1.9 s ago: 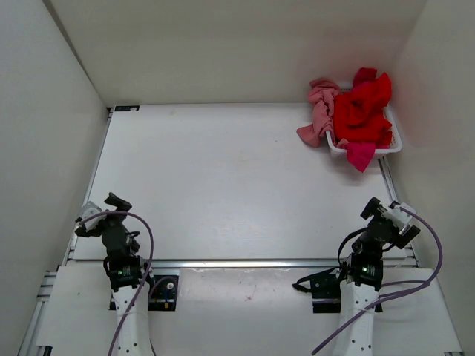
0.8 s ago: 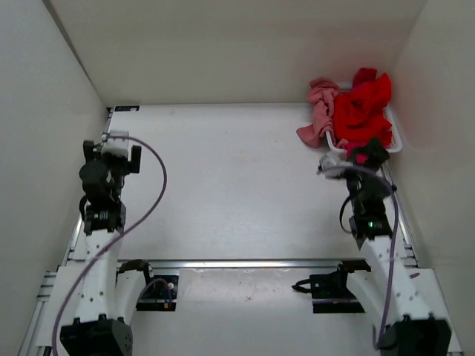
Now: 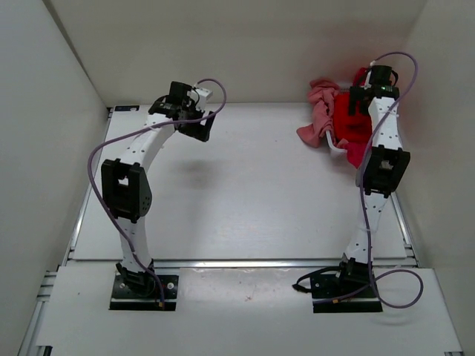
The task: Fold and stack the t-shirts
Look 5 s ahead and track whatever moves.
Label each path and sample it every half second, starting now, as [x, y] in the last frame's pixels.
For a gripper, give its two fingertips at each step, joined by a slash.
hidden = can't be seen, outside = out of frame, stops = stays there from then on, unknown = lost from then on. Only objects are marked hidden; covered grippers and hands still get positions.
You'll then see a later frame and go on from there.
red t-shirt: [362, 113] [362, 113] [362, 111] [326, 49] [227, 87] [220, 148] [220, 154] [218, 154] [236, 163] [256, 173] [267, 176]
left gripper: [182, 133]/[206, 142] [188, 137]/[211, 145] [191, 138]/[214, 148] [163, 120]/[188, 124] [127, 119]/[154, 120] [163, 164]/[184, 178] [160, 156]/[181, 165] [156, 156]/[178, 164] [176, 167]/[192, 173] [199, 179]/[208, 183] [210, 182]/[214, 185]
right gripper: [352, 114]/[373, 114] [359, 111]/[371, 113] [360, 109]/[365, 111] [316, 21]/[321, 21] [258, 54]/[262, 55] [270, 134]/[292, 132] [233, 157]/[251, 150] [235, 157]/[241, 155] [256, 171]/[260, 170] [278, 187]/[283, 186] [295, 192]/[299, 191]

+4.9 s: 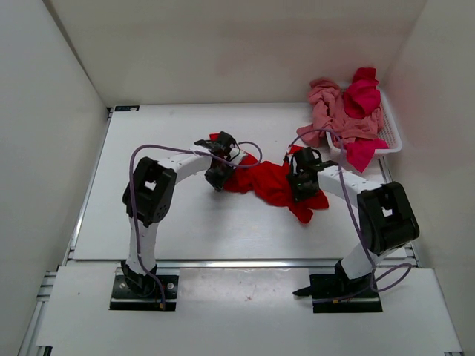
red t-shirt: [271, 180] [253, 164] [236, 148] [226, 124] [244, 139] [246, 162] [245, 161] [244, 161] [247, 148] [262, 149] [262, 153]
left gripper: [217, 188]/[220, 191] [188, 163]/[192, 165] [159, 137]/[163, 139] [115, 108]/[119, 109] [143, 118]/[148, 120] [157, 136]/[173, 140] [148, 145]/[167, 149] [140, 154]/[161, 159] [159, 150]/[182, 158] [191, 172]/[210, 173] [224, 197]/[241, 189]
right gripper: [295, 200]/[300, 199] [292, 167]/[297, 166] [290, 134]/[293, 134] [300, 103]/[303, 106] [299, 105]/[305, 107] [271, 142]/[292, 138] [275, 168]/[289, 165] [280, 194]/[285, 192] [290, 112]/[294, 113] [277, 65]/[281, 67] [280, 70]/[284, 72]

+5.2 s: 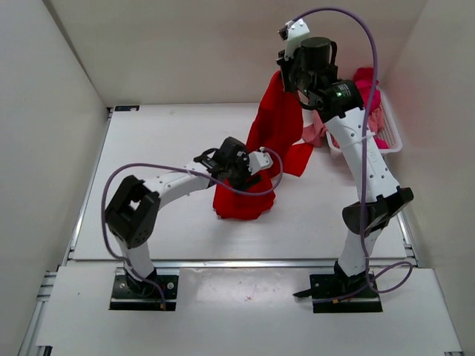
red t-shirt: [263, 153] [264, 155] [265, 156] [265, 157] [264, 158] [264, 158] [262, 149] [238, 99] [246, 151] [236, 124] [229, 149]
left gripper: [235, 190]/[254, 183] [236, 190]/[252, 184] [237, 193]/[245, 190] [236, 189]/[242, 187] [237, 190]/[243, 188] [239, 187]/[243, 186] [206, 114]/[210, 114] [120, 80]/[123, 80] [139, 144]/[142, 145] [137, 98]/[141, 98] [138, 157]/[141, 158]
right gripper: [281, 72]/[285, 73] [288, 78]/[292, 79] [291, 80]/[295, 82] [290, 82]/[293, 83] [288, 85]/[292, 87] [288, 85]/[292, 87] [321, 85]/[325, 87] [336, 70]/[340, 71] [323, 140]/[327, 143] [312, 86]/[316, 87] [301, 146]/[305, 148]

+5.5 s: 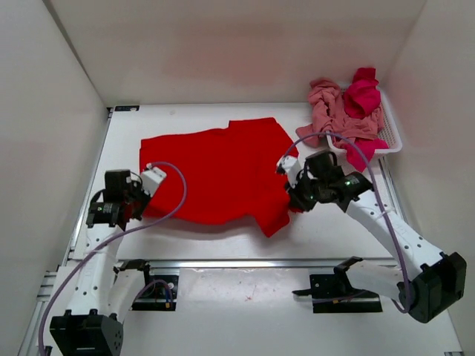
red t-shirt: [223, 175] [223, 175] [224, 176] [224, 176] [224, 176] [224, 176] [227, 184] [221, 189] stops
left gripper: [138, 215]/[142, 217] [134, 209]/[142, 213] [129, 204]/[143, 210] [120, 192]/[139, 199] [128, 217]/[148, 219] [138, 220]/[144, 220] [136, 219]/[140, 220] [123, 210]/[140, 215] [126, 200]/[143, 209] stops
right gripper: [291, 206]/[295, 208] [289, 196]/[298, 194] [288, 186]/[301, 180] [291, 174]/[309, 165] [292, 195]/[314, 190] [301, 200]/[307, 198] [311, 216]/[315, 215] [322, 213]/[336, 213] [280, 204]/[294, 198] [269, 211]/[281, 206] [268, 209]/[273, 206]

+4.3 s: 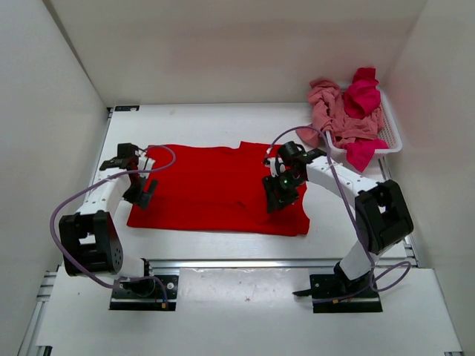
left gripper: [126, 200]/[144, 209] [127, 201]/[145, 210] [127, 201]/[145, 210] [134, 191]/[152, 201] [190, 180]/[211, 180] [247, 186]/[267, 176] [238, 179]/[256, 167] [186, 168]/[205, 163] [132, 157]/[154, 159] [137, 149]/[155, 151] [142, 148]/[154, 149]
right gripper: [269, 212]/[284, 206] [269, 210]/[277, 206] [263, 195]/[266, 193] [254, 165]/[263, 162] [276, 156]/[294, 152] [302, 203]/[319, 199] [304, 206]/[321, 203] [294, 177]/[312, 176] [284, 147]/[301, 148] [275, 151]/[290, 150] [276, 149]/[287, 149]

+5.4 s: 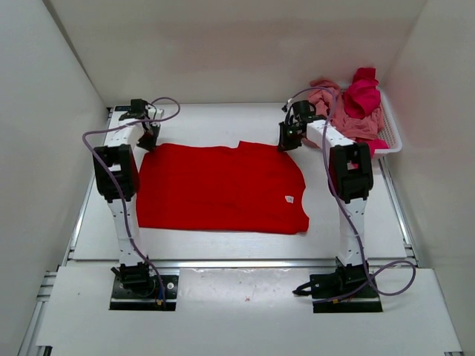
red t-shirt: [220, 188] [224, 201] [225, 206] [225, 202] [224, 196] [225, 199] [226, 204] stops
left gripper: [148, 150]/[152, 151] [146, 172]/[149, 174] [139, 187]/[143, 189] [143, 176]/[147, 177] [147, 157]/[151, 158] [144, 171]/[150, 174] [141, 188]/[149, 194] [133, 184]/[145, 190] [132, 181]/[145, 187] [134, 184]/[148, 191] [141, 185]/[154, 192]
right gripper: [280, 151]/[284, 151] [288, 188]/[292, 186] [293, 199]/[297, 198] [294, 186]/[298, 184] [291, 170]/[296, 169] [291, 185]/[299, 181] [291, 202]/[303, 195] [292, 177]/[309, 173] [282, 167]/[291, 164] [279, 181]/[286, 180] [275, 201]/[286, 201]

